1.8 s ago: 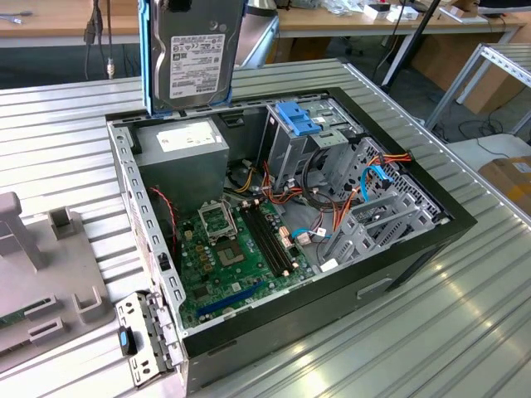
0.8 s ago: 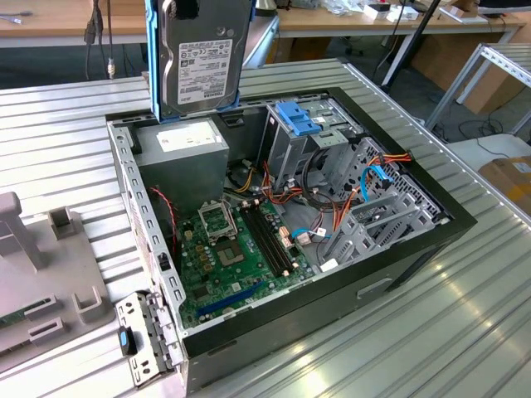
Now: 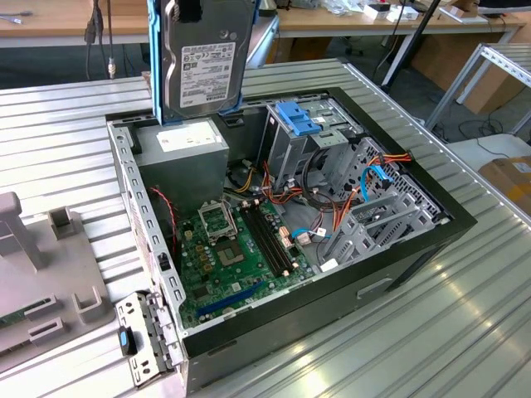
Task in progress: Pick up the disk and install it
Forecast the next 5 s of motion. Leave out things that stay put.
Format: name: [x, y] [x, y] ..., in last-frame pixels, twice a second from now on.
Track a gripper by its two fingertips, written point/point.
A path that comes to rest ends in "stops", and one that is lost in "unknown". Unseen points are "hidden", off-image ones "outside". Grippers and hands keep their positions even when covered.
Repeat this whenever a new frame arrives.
hard disk in blue caddy: [203, 52] [205, 54] [205, 54] [206, 55] [206, 56] [207, 57] [208, 59] [210, 62] stops
robot gripper: [190, 21]/[187, 12] [191, 22]/[188, 14] [192, 23]/[189, 15] [192, 23]/[189, 15] [193, 24]/[190, 16] [194, 26]/[191, 18] [196, 27]/[192, 19] [198, 30]/[194, 22] stops

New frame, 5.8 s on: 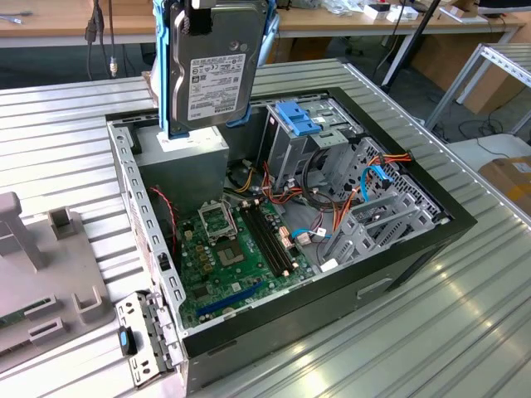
hard disk in blue caddy: [212, 64] [214, 65] [215, 66] [217, 67] [218, 67] [218, 68] [218, 68] [219, 69] [221, 70] stops
robot gripper: [200, 33]/[197, 25] [202, 34]/[198, 26] [204, 35]/[200, 27] [206, 36]/[201, 28] [207, 37]/[203, 28] [207, 37]/[203, 29] [207, 37]/[203, 29] [208, 39]/[204, 30] [210, 41]/[206, 32] stops

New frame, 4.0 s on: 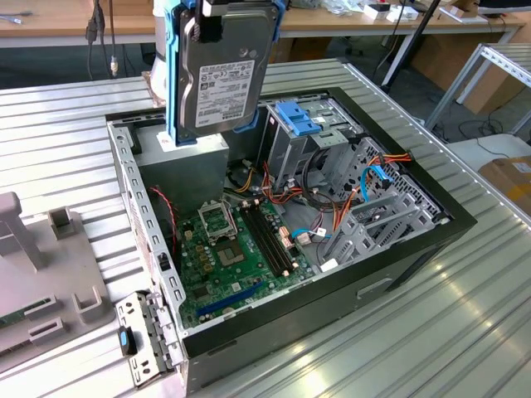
hard disk in blue caddy: [221, 70] [222, 72] [222, 73] [223, 75] [224, 75] [224, 75] [225, 76] [227, 77] [227, 77] [227, 78] [232, 78]
robot gripper: [210, 41]/[206, 32] [211, 42]/[207, 34] [212, 43]/[208, 35] [213, 44]/[209, 36] [213, 44]/[209, 36] [213, 44]/[209, 36] [214, 45]/[210, 37] [216, 47]/[212, 39] [216, 48]/[212, 40] [216, 49]/[212, 40] [222, 49]/[218, 41]

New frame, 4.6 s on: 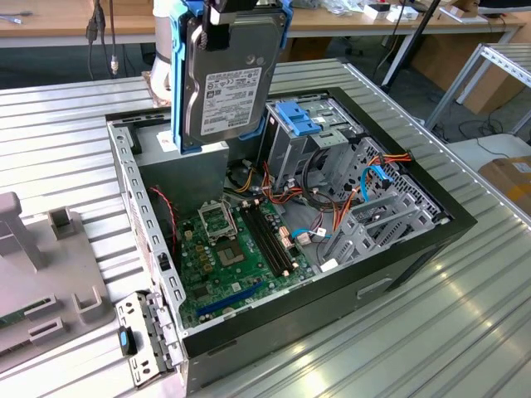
hard disk in blue caddy: [227, 78] [234, 78] [240, 77] [246, 77] [250, 77] [252, 77] [252, 77] [252, 77] [255, 79] [257, 81] [259, 83]
robot gripper: [217, 49]/[212, 41] [224, 49]/[219, 41] [231, 49]/[227, 41] [239, 49]/[234, 41] [243, 49]/[238, 41] [245, 48]/[240, 40] [246, 48]/[241, 40] [246, 48]/[241, 40] [249, 51]/[244, 43] [252, 53]/[247, 45] [254, 55]/[248, 47]

